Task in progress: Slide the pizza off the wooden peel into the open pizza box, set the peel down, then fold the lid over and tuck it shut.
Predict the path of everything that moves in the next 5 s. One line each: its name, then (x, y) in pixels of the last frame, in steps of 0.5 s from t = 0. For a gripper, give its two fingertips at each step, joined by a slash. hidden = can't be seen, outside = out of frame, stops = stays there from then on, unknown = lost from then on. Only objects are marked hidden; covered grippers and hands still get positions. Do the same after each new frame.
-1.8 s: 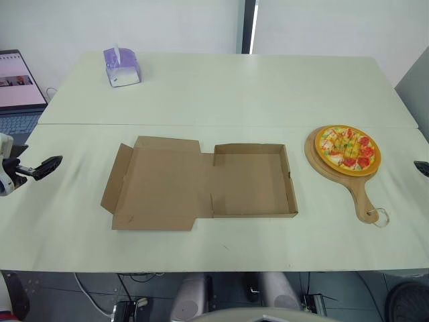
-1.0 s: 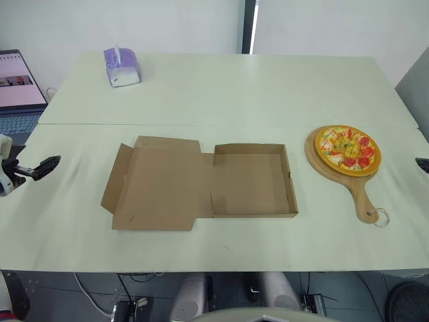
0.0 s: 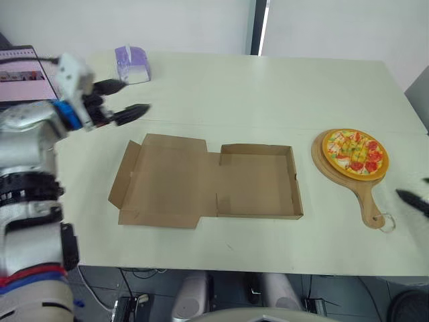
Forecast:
toy pizza: (355, 154) (350, 152) (350, 152) (350, 152) (347, 147) (338, 127) (308, 99) (276, 109) (266, 119) (264, 122) (262, 122)
wooden pizza peel: (351, 168) (346, 166) (346, 166) (346, 166) (344, 161) (336, 140) (307, 112) (278, 120) (269, 129) (268, 131) (266, 131)
left gripper: (128, 83)/(151, 105) (255, 101)/(257, 142) (278, 112)/(279, 156) (281, 113)/(285, 157) (277, 109)/(282, 152) (260, 99)/(268, 140) (225, 90)/(236, 128) (211, 98)/(221, 136) (211, 103)/(221, 142) stops
right gripper: (395, 190)/(422, 179) (361, 201)/(390, 190) (354, 198)/(385, 188) (347, 192)/(375, 183) (348, 188)/(369, 182) (347, 169)/(362, 163) (331, 144)/(344, 134) (308, 149)/(318, 137) (301, 156)/(310, 142) stops

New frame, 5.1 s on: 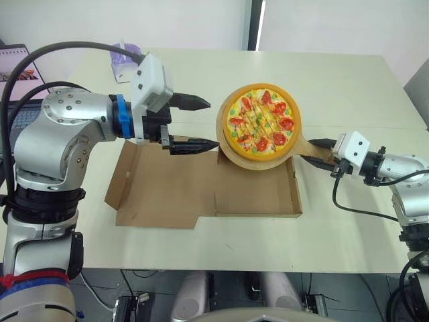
toy pizza: (261, 122) (262, 132) (262, 170) (261, 182) (260, 186) (260, 186) (260, 186) (260, 186) (260, 186) (259, 186) (257, 187)
wooden pizza peel: (265, 131) (267, 130) (269, 126) (277, 114) (308, 75) (367, 133) (372, 181) (371, 181) (371, 182) stops
left gripper: (211, 105)/(220, 144) (211, 105)/(220, 143) (211, 104)/(220, 143) (211, 104)/(220, 143) (212, 103)/(221, 142) (242, 107)/(247, 149) (263, 117)/(264, 159) (214, 156)/(214, 187) (165, 195)/(165, 215) (127, 222)/(126, 235) (133, 204)/(131, 218)
right gripper: (300, 156)/(308, 141) (302, 155)/(309, 140) (305, 153)/(312, 139) (311, 144)/(319, 129) (334, 113)/(347, 99) (378, 168)/(393, 162) (365, 211)/(380, 203) (305, 197)/(314, 177) (246, 183)/(249, 152) (198, 172)/(196, 131) (198, 172)/(197, 131)

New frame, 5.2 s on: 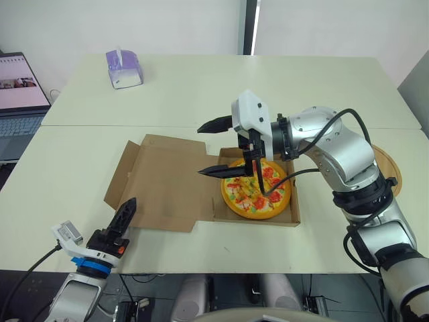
toy pizza: (255, 188) (255, 188) (255, 188) (256, 187) (252, 179) (247, 179) (238, 176) (241, 174) stops
cardboard pizza box: (201, 184) (201, 184) (201, 184) (200, 178) (206, 154) (217, 145) (234, 138) (244, 133) stops
left gripper: (135, 197)/(133, 211) (131, 208)/(130, 220) (127, 216)/(127, 221) (126, 200)/(126, 205) (131, 145)/(131, 150) (154, 120)/(152, 124) (189, 90)/(187, 94) (204, 81)/(202, 85) (206, 80)/(205, 83) stops
right gripper: (198, 172)/(197, 131) (199, 171)/(199, 130) (198, 170)/(198, 129) (221, 146)/(223, 121) (288, 134)/(289, 131) (295, 169)/(295, 166) (287, 182)/(288, 180) (288, 118)/(304, 106) (287, 95)/(303, 84) (286, 87)/(297, 80) (284, 78)/(291, 75)

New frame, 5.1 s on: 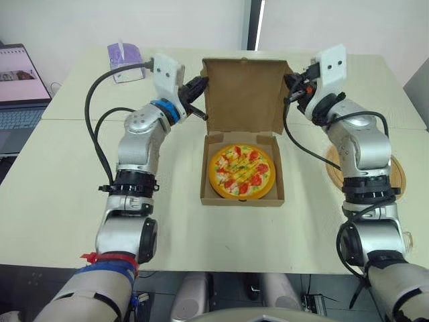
toy pizza: (242, 172) (240, 167) (239, 167) (238, 167) (237, 167) (235, 167) stops
cardboard pizza box: (245, 131) (242, 125) (241, 127) (238, 136) (236, 140) (235, 140) (235, 137) (234, 138) (234, 136) (233, 132) (230, 127)
left gripper: (208, 77)/(207, 80) (202, 73)/(204, 75) (197, 79)/(199, 81) (192, 97)/(194, 99) (193, 102)/(196, 103) (195, 102)/(198, 103) (194, 98)/(197, 99) (192, 101)/(195, 102) (193, 102)/(195, 103) (188, 92)/(191, 93) (182, 77)/(185, 79)
right gripper: (284, 76)/(290, 74) (286, 73)/(290, 71) (285, 77)/(289, 75) (280, 89)/(284, 88) (278, 93)/(282, 92) (275, 96)/(279, 94) (273, 88)/(277, 86) (271, 91)/(275, 89) (271, 83)/(275, 81) (269, 77)/(273, 75) (267, 71)/(271, 69)

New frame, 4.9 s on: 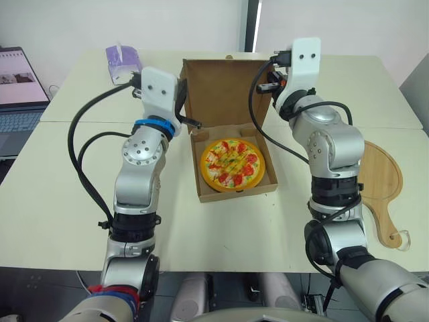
cardboard pizza box: (231, 128) (228, 123) (227, 121) (228, 132) (229, 139) (229, 147) (229, 145) (229, 144) (231, 145) (235, 149) (237, 157)
left gripper: (182, 78)/(186, 80) (178, 72)/(182, 74) (178, 76)/(181, 77) (182, 85)/(185, 87) (184, 102)/(187, 104) (182, 114)/(186, 116) (182, 114)/(185, 116) (182, 115)/(185, 117) (182, 116)/(185, 118) (179, 120)/(189, 125) (169, 128)/(194, 140)
right gripper: (268, 73)/(272, 71) (263, 64)/(267, 62) (260, 60)/(264, 58) (264, 81)/(268, 78) (266, 96)/(270, 94) (269, 114)/(275, 110) (282, 112)/(293, 101) (295, 111)/(312, 93) (280, 69)/(282, 66) (256, 93)/(257, 91) (256, 107)/(258, 105)

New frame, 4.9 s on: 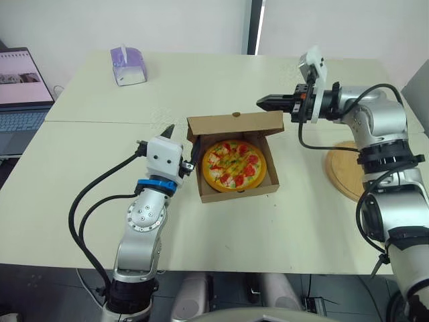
left gripper: (174, 124)/(200, 136) (146, 143)/(172, 158) (186, 119)/(186, 121) (202, 143)/(203, 145) (209, 153)/(210, 155) (208, 156)/(209, 158) (208, 163)/(208, 165) (208, 165)/(208, 167) (207, 164)/(208, 166) (198, 157)/(199, 159) (189, 151)/(190, 153)
right gripper: (256, 103)/(257, 101) (258, 123)/(259, 121) (258, 135)/(259, 133) (260, 142)/(261, 140) (268, 167)/(267, 144) (267, 179)/(269, 145) (266, 178)/(269, 144) (273, 180)/(273, 148) (267, 158)/(268, 156) (272, 150)/(273, 148) (277, 142)/(278, 140)

